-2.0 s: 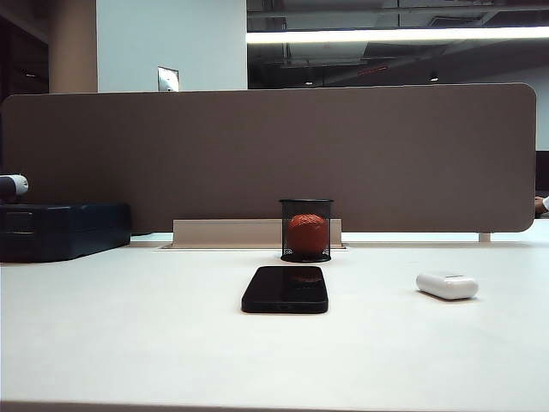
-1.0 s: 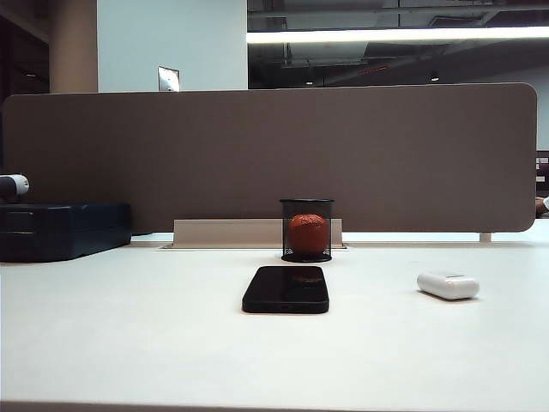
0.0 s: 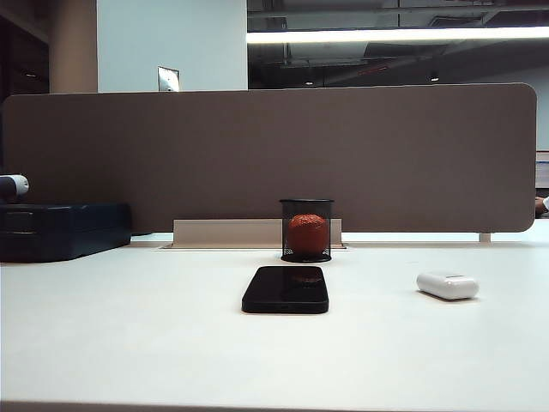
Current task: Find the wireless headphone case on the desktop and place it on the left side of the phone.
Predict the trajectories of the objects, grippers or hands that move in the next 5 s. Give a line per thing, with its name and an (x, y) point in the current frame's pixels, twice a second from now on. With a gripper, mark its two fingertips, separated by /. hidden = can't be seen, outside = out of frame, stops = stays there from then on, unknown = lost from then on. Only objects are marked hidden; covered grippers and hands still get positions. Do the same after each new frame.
robot's right gripper: outside outside outside outside outside outside outside outside outside outside (510, 39)/outside

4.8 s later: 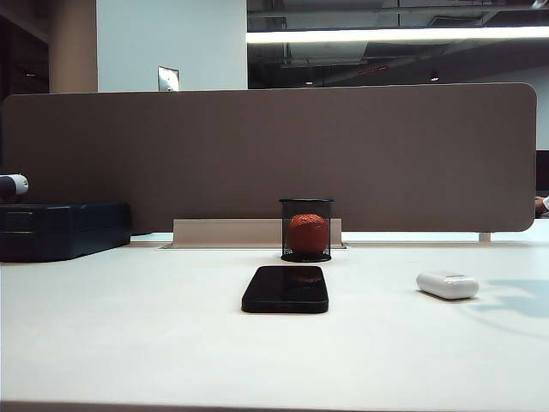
white wireless headphone case: (447, 286) (447, 286) (447, 286) (447, 286) (447, 286) (447, 286) (447, 286) (447, 286) (449, 285) (450, 285) (449, 265)
robot's right gripper: (535, 7)/outside (461, 62)/(521, 86) (424, 115)/(491, 141) (413, 156)/(477, 177) (405, 185)/(468, 201) (421, 253)/(491, 268) (412, 254)/(479, 264) (407, 278)/(475, 285) (419, 291)/(474, 293) (426, 291)/(461, 292) (434, 287)/(466, 289)

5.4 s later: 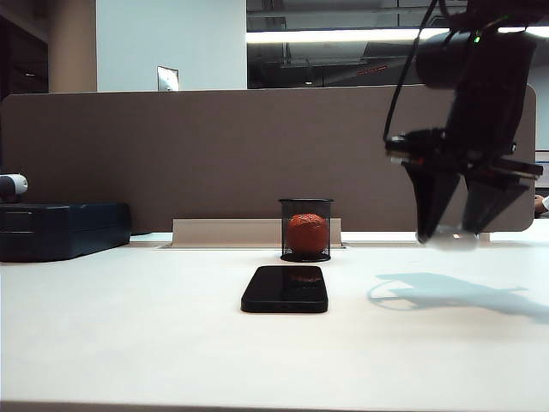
white wireless headphone case: (448, 237) (369, 192) (299, 191) (244, 224) (216, 261) (213, 278) (211, 282) stops
robot's right gripper: (425, 238)/(455, 242) (344, 182)/(372, 190) (268, 178)/(296, 191) (222, 212)/(249, 225) (195, 269)/(224, 280) (187, 259)/(228, 274) (212, 232)/(226, 237) (279, 128)/(280, 128) (358, 46)/(359, 47) outside outside

